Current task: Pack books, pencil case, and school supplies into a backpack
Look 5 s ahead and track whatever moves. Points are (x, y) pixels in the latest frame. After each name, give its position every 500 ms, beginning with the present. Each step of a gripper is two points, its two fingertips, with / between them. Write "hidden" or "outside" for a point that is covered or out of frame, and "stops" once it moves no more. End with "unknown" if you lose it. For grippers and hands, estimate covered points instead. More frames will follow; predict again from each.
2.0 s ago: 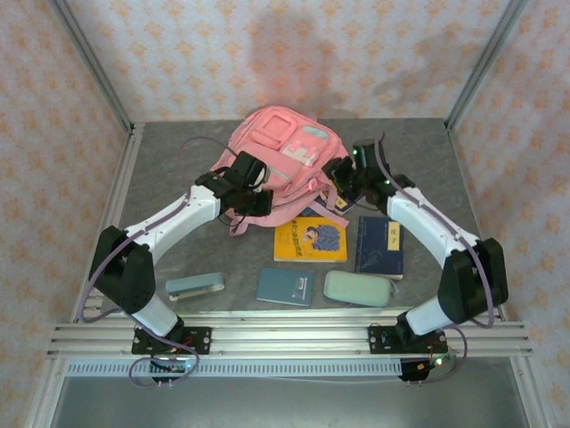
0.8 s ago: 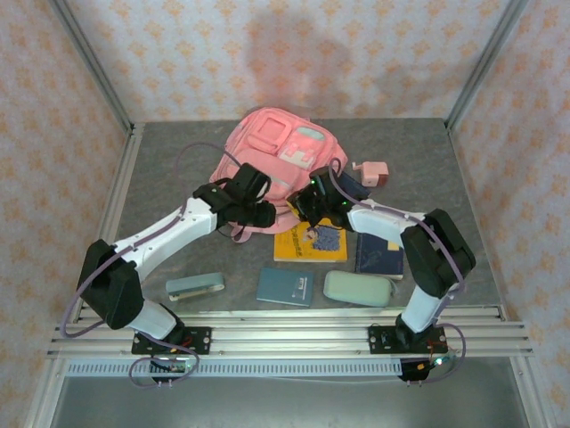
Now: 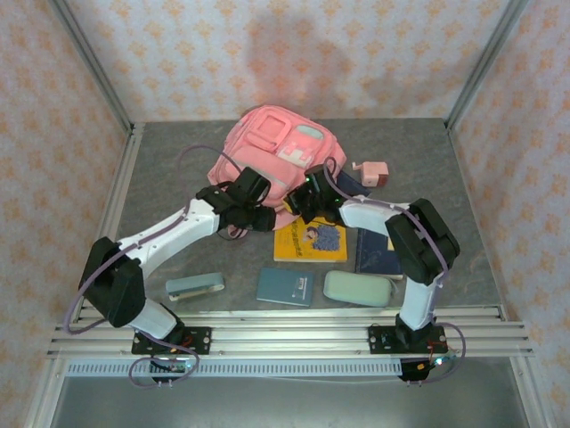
robot's left gripper: (259, 220)/(275, 223) (261, 209)/(278, 211) (261, 206)/(276, 206) (269, 202)/(269, 202) (266, 205)/(271, 205) (265, 205)/(271, 206) (264, 205)/(270, 206) (265, 207)/(269, 207) (264, 211)/(274, 211) (269, 212)/(279, 212) (272, 208)/(275, 208)
robot's right gripper: (280, 205)/(280, 205) (278, 184)/(278, 184) stops

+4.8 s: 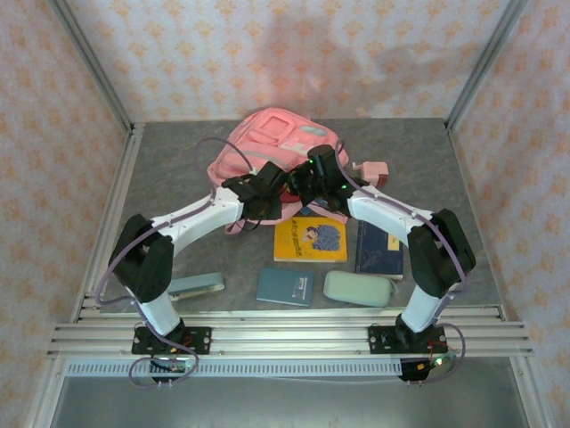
pink backpack: (276, 165) (276, 164) (276, 165) (279, 166) (280, 165) (281, 166) (286, 168) (289, 171) stops
pink pencil sharpener: (373, 173) (373, 173) (373, 173) (373, 173) (374, 173) (375, 172) hidden hidden (382, 166) stops
navy book with yellow label: (339, 188) (339, 188) (339, 188) (339, 188) (340, 186) (341, 183) (344, 180) stops
robot's left gripper: (268, 211)/(279, 211) (272, 207)/(273, 207) (264, 209)/(264, 209) (248, 208)/(248, 208) (232, 209)/(232, 209) (229, 217)/(236, 216) (234, 206)/(246, 206) stops
robot's right gripper: (277, 183)/(277, 183) (276, 182)/(276, 182) (279, 184)/(279, 184) (282, 187)/(282, 187) (292, 192)/(292, 192) (297, 184)/(297, 184) (313, 186)/(313, 186) (312, 175)/(326, 178) (307, 206)/(315, 217) (301, 203)/(307, 215) (302, 206)/(307, 218)

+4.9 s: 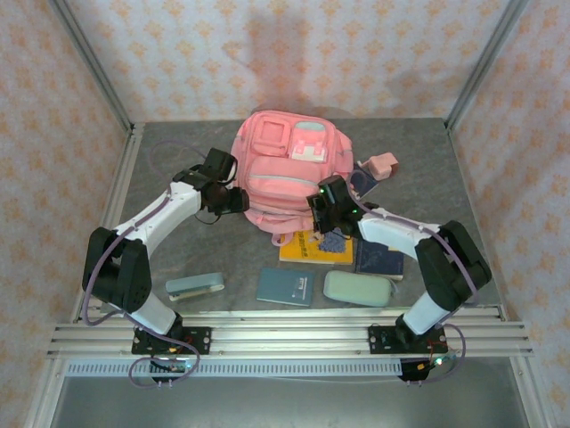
pink backpack: (290, 171) (290, 171) (289, 167) (289, 164) (289, 160) (289, 160) (289, 160) (281, 160) (263, 163) (245, 170) (242, 171)
robot's left gripper: (238, 207)/(250, 205) (238, 207)/(250, 205) (238, 207)/(250, 206) (263, 205)/(275, 207) (262, 201)/(274, 205) (266, 199)/(274, 201) (267, 200)/(267, 200) (258, 197)/(258, 197) (246, 206)/(246, 206) (263, 217)/(263, 217) (264, 216)/(264, 216)
robot's right gripper: (302, 206)/(307, 218) (299, 207)/(305, 219) (298, 201)/(298, 202) (302, 176)/(302, 176) (300, 175)/(300, 175) (298, 176)/(298, 176) (303, 175)/(303, 175) (306, 171)/(306, 171) (279, 159)/(279, 159) (298, 166)/(310, 173) (268, 194)/(278, 204)

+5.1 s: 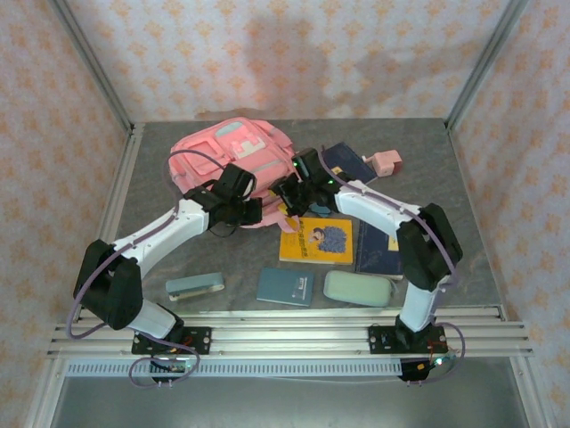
light blue stapler: (195, 286) (195, 286) (195, 286) (195, 286) (195, 286) (195, 286) (195, 286) (195, 286) (195, 286) (196, 286) (214, 272)
robot's left gripper: (264, 216)/(264, 216) (260, 217)/(260, 217) (243, 214)/(243, 214) (223, 210)/(223, 210) (205, 199)/(207, 198) (205, 212)/(205, 212) (207, 228)/(224, 222) (179, 211)/(200, 203) (155, 217)/(177, 205) (161, 218)/(180, 205) (167, 213)/(186, 201)
robot's right gripper: (265, 197)/(274, 207) (266, 204)/(266, 204) (283, 195)/(283, 195) (281, 193)/(281, 193) (277, 193)/(277, 193) (280, 195)/(289, 198) (283, 202)/(295, 197) (235, 274)/(232, 249) (206, 291)/(198, 266) (202, 304)/(195, 288) (216, 282)/(215, 271)

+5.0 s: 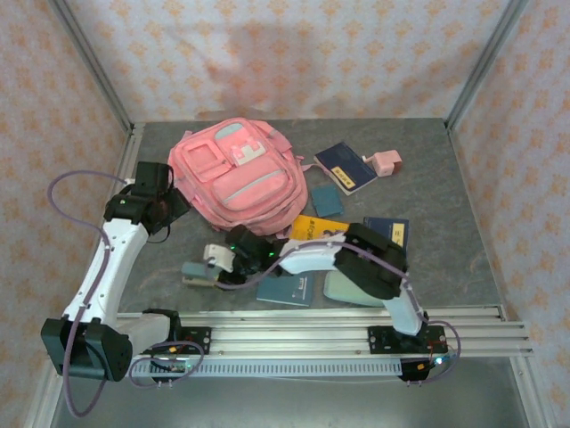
pink backpack: (240, 174) (240, 176) (240, 178) (240, 178) (241, 180) (242, 182) (241, 182) (241, 182) (244, 189) stops
light blue stapler: (209, 276) (281, 225) (333, 188) (335, 190) (326, 185) (319, 182) (319, 186) (320, 190) (313, 185) (294, 190) (285, 185)
robot's left gripper: (166, 215)/(185, 203) (206, 169)/(226, 166) (256, 180)/(271, 183) (271, 188)/(271, 188) (258, 161)/(258, 161) (252, 156)/(263, 156) (263, 185)/(274, 187) (272, 192)/(272, 192) (255, 157)/(255, 157) (255, 164)/(261, 163) (255, 171)/(271, 173)
robot's right gripper: (212, 288)/(211, 277) (264, 222)/(271, 212) (323, 207)/(334, 201) (323, 208)/(334, 202) (312, 201)/(323, 197) (306, 199)/(316, 197) (307, 204)/(317, 203) (307, 207)/(317, 205) (302, 204)/(311, 202) (277, 188)/(284, 190) (266, 181)/(270, 186)

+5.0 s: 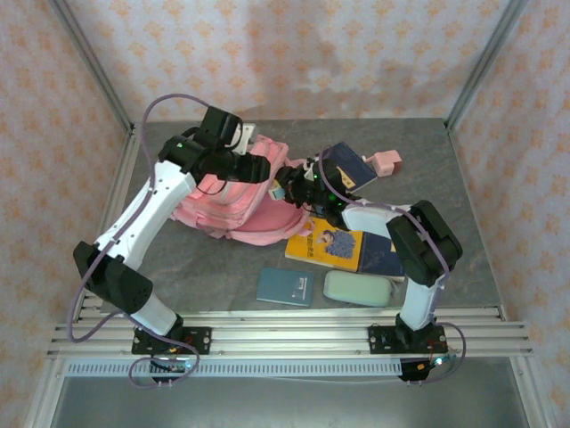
pink backpack: (240, 190) (236, 190) (237, 190) (238, 189) (235, 187) (233, 187) (233, 188) (229, 189) (226, 190) stops
light blue stapler: (284, 185) (284, 185) (284, 187) (280, 196) (258, 188) (239, 185) hidden hidden hidden hidden hidden
robot's left gripper: (256, 171)/(272, 174) (266, 181)/(277, 184) (271, 183)/(271, 183) (254, 166)/(254, 166) (248, 158)/(248, 158) (243, 150)/(243, 150) (242, 154)/(242, 154) (251, 174)/(251, 174) stops
robot's right gripper: (266, 180)/(270, 186) (265, 180)/(269, 186) (266, 181)/(270, 187) (273, 202)/(279, 205) (251, 197)/(258, 199) (216, 186)/(231, 189) (243, 194)/(270, 187) (294, 209)/(320, 193) (319, 251)/(342, 225) (343, 291)/(345, 258) (341, 302)/(341, 269)

